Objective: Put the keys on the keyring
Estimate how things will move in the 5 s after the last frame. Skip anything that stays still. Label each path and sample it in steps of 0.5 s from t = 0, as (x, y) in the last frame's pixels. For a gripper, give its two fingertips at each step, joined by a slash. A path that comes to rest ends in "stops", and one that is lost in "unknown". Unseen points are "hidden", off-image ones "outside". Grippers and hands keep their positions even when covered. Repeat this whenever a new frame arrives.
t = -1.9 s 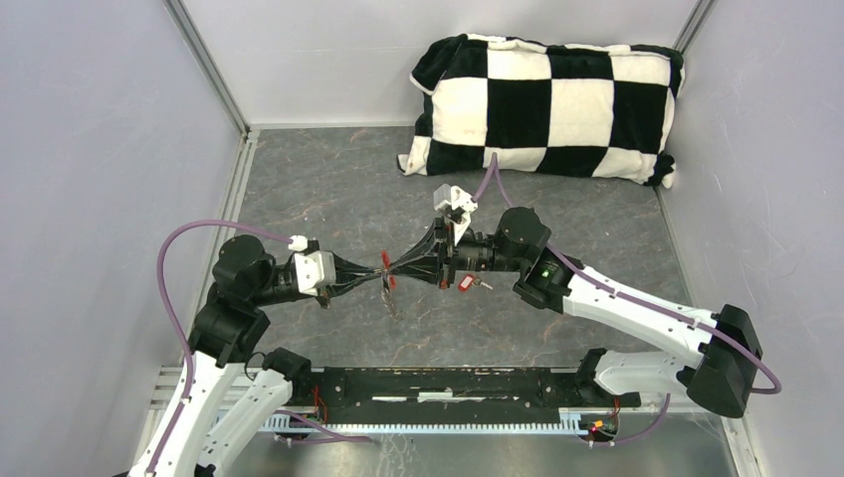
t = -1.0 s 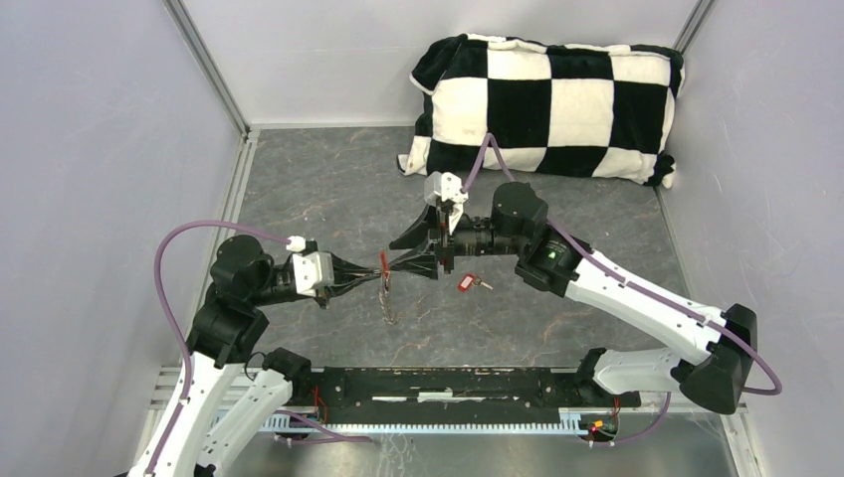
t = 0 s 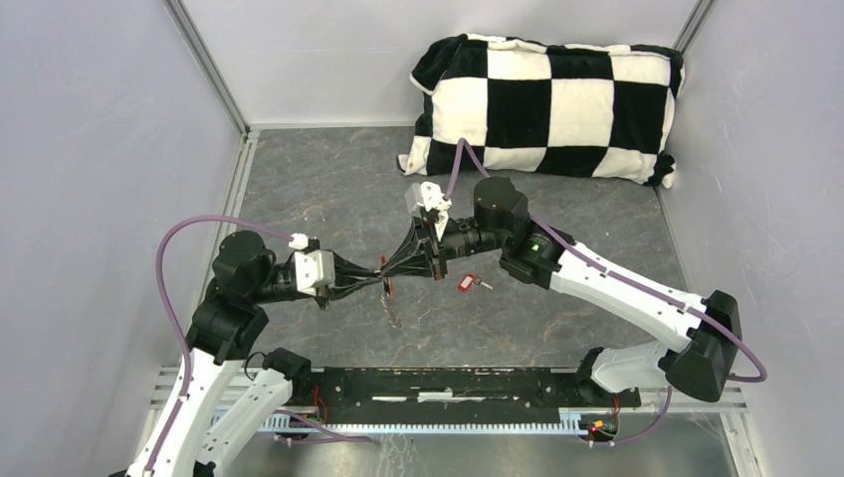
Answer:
robot's left gripper: (382, 275)/(382, 276) (381, 268)/(381, 284) (381, 278)/(381, 278) (380, 279)/(380, 279) (384, 258)/(384, 258) (385, 253)/(385, 253) (385, 254)/(385, 254) (385, 253)/(385, 253) (386, 258)/(386, 258) stops
robot's right gripper: (382, 270)/(382, 270) (383, 267)/(383, 267) (381, 276)/(381, 276) (386, 269)/(388, 253) (402, 266)/(407, 246) (394, 262)/(395, 250) (394, 259)/(394, 259) (397, 265)/(397, 258) (398, 258)/(398, 243) (392, 263)/(389, 252) (389, 257)/(389, 257)

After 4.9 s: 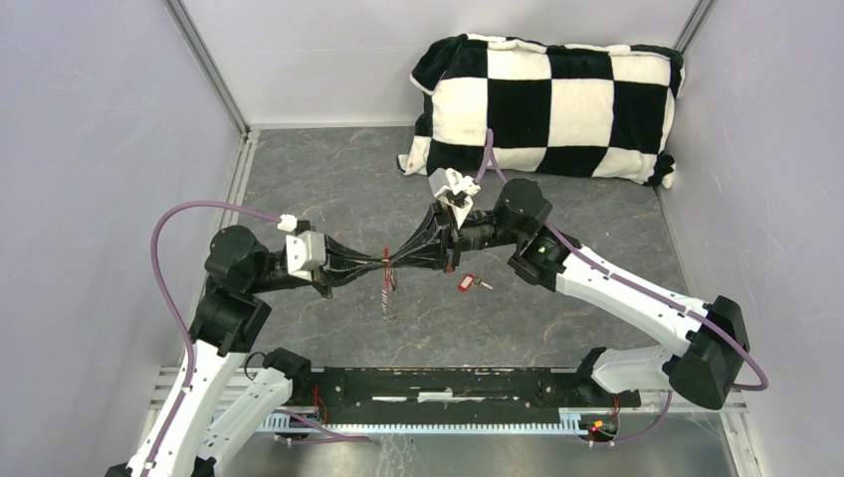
metal keyring holder with red handle: (388, 279) (398, 271) (395, 294) (394, 297) (386, 290) (383, 289) (387, 279) (392, 264) (393, 269) stops
robot's left gripper: (386, 262)/(386, 262) (385, 266)/(386, 281) (384, 267)/(384, 282) (383, 271)/(383, 278) (382, 276)/(382, 278) (381, 277)/(381, 277) (383, 271)/(383, 271) (387, 245)/(387, 245) (389, 251)/(389, 251) (389, 259)/(389, 259) (388, 253)/(388, 268)
robot's right gripper: (389, 259)/(389, 259) (388, 253)/(388, 253) (387, 267)/(387, 267) (383, 272)/(383, 272) (379, 275)/(379, 275) (379, 271)/(379, 269) (407, 267)/(410, 244) (401, 266)/(405, 242) (396, 260)/(398, 237) (386, 253)/(386, 253) (389, 250)/(389, 250)

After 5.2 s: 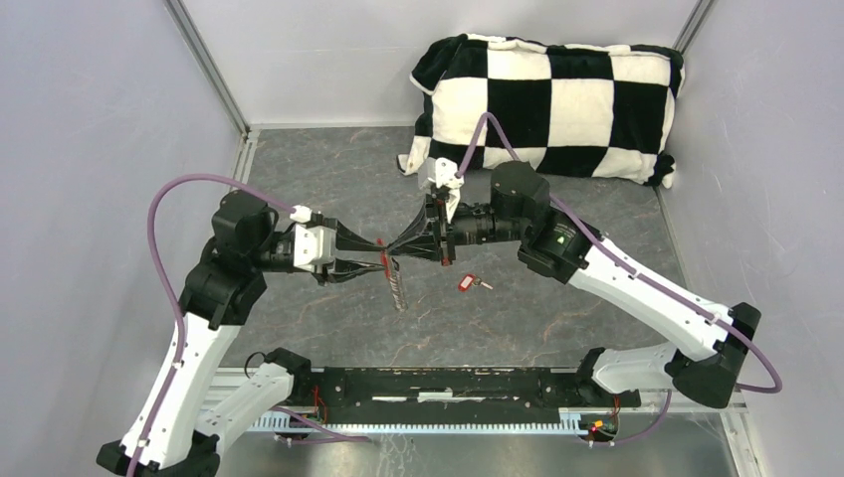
metal keyring holder with red handle: (392, 274) (393, 287) (389, 283) (391, 285) (384, 271) (394, 271) (389, 244) (384, 240) (397, 228) (425, 210) (418, 212)
robot's left gripper: (388, 251)/(388, 265) (386, 267)/(386, 267) (383, 273)/(383, 273) (388, 268)/(388, 268) (388, 264)/(388, 264) (387, 256)/(387, 256) (384, 233)/(384, 233) (384, 233)/(384, 233) (376, 219)/(388, 258) (383, 251)/(388, 282) (386, 241)/(394, 272)
robot's right gripper: (388, 248)/(388, 248) (384, 264)/(384, 264) (390, 267)/(393, 245) (400, 274)/(404, 255) (388, 273)/(388, 269) (405, 278)/(419, 237) (387, 280)/(412, 248) (386, 262)/(396, 252) (406, 240)/(406, 240) (411, 230)/(411, 230) (404, 230)/(404, 230)

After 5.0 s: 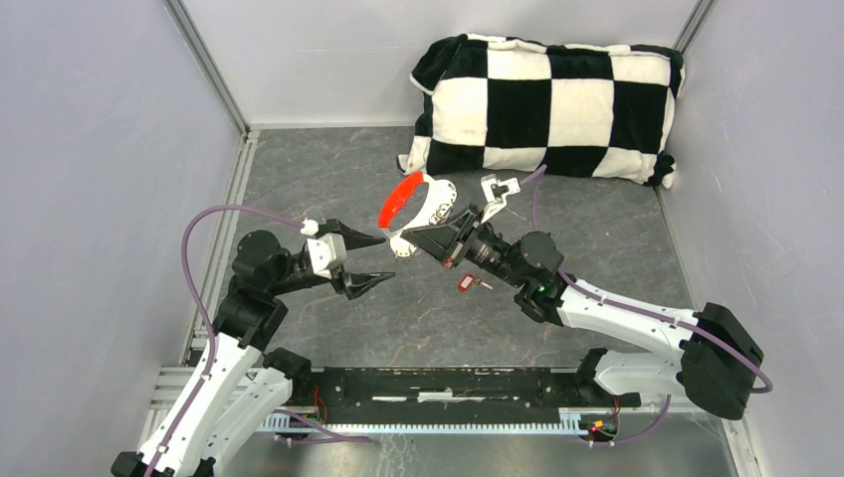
metal keyring holder with red handle: (418, 212) (415, 212) (415, 213) (416, 214) (414, 223) (406, 242) (394, 268) (386, 305) (377, 291) (383, 274) (413, 315)
robot's left gripper: (386, 241)/(394, 271) (391, 240)/(398, 270) (395, 249)/(399, 263) (394, 256)/(394, 256) (387, 252)/(387, 252) (382, 252)/(382, 252) (377, 276)/(377, 276) (378, 277)/(378, 277) (378, 278)/(378, 278) (380, 269)/(378, 283) (382, 268)/(382, 286)
robot's right gripper: (404, 230)/(404, 230) (402, 230)/(402, 230) (401, 230)/(401, 230) (402, 233)/(402, 233) (402, 243)/(408, 237) (419, 298)/(436, 272) (401, 280)/(408, 245) (382, 285)/(383, 268) (378, 278)/(379, 271) (379, 274)/(379, 274) (396, 281)/(396, 281)

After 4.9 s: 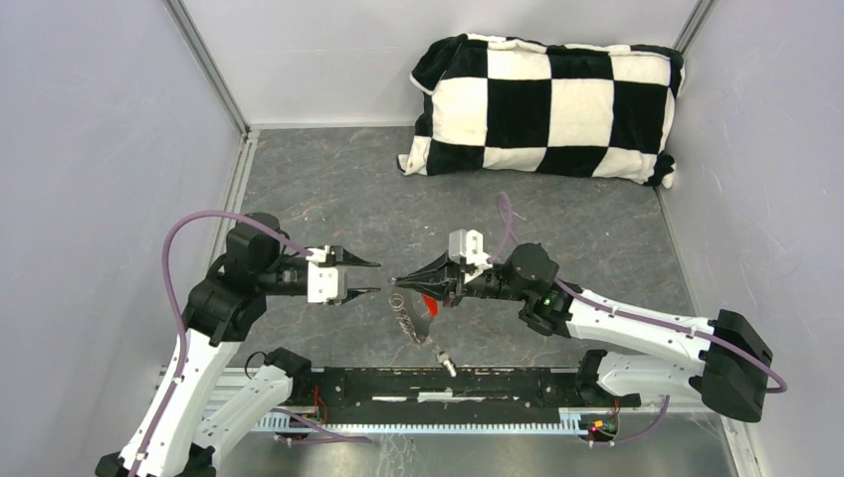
metal keyring holder with red handle: (414, 315) (408, 313) (402, 310) (396, 307) (392, 295) (393, 294) (394, 297) (391, 308) (384, 301) (379, 315) (382, 312)
robot's left gripper: (381, 267)/(381, 286) (387, 274)/(386, 285) (388, 281)/(388, 290) (389, 281)/(388, 286) (380, 265)/(382, 278) (385, 280)/(386, 285) (387, 285)/(387, 290) (385, 294)/(385, 294) (375, 294)/(375, 294) stops
robot's right gripper: (396, 280)/(396, 280) (393, 282)/(393, 282) (391, 283)/(391, 283) (388, 283)/(388, 283) (386, 282)/(386, 282) (386, 284)/(386, 284) (385, 288)/(385, 288) (384, 296)/(384, 291) (404, 298)/(405, 279) (406, 303)/(407, 283) (378, 302)/(377, 279)

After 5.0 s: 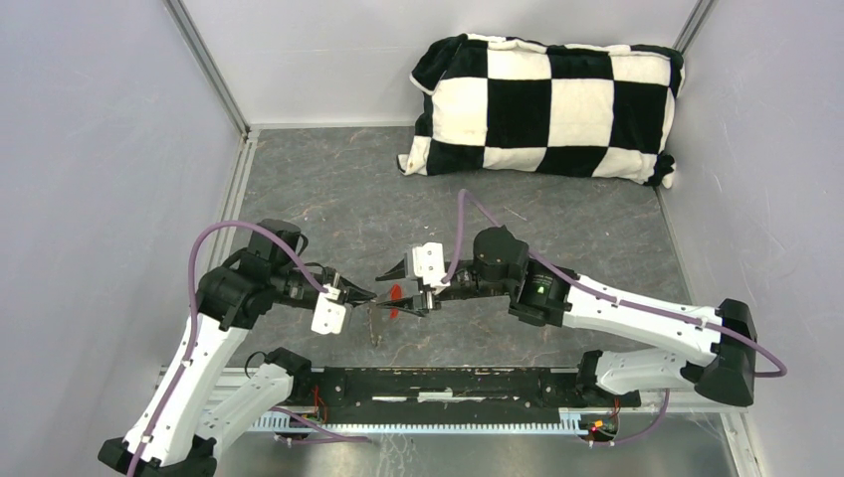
metal keyring holder with red handle: (382, 312) (382, 316) (381, 319) (391, 303) (399, 305) (394, 308) (407, 308) (410, 307) (403, 307) (399, 309) (395, 310)
robot's left gripper: (376, 298)/(376, 298) (375, 299)/(375, 299) (374, 299)/(374, 299) (379, 285)/(379, 291) (385, 285)/(385, 293) (387, 286)/(387, 294) (389, 297)/(389, 299) stops
robot's right gripper: (377, 302)/(376, 279) (377, 306)/(375, 289) (374, 297)/(374, 294) (389, 294)/(389, 294) (394, 284)/(394, 284) (390, 293)/(390, 293) (387, 294)/(387, 294) stops

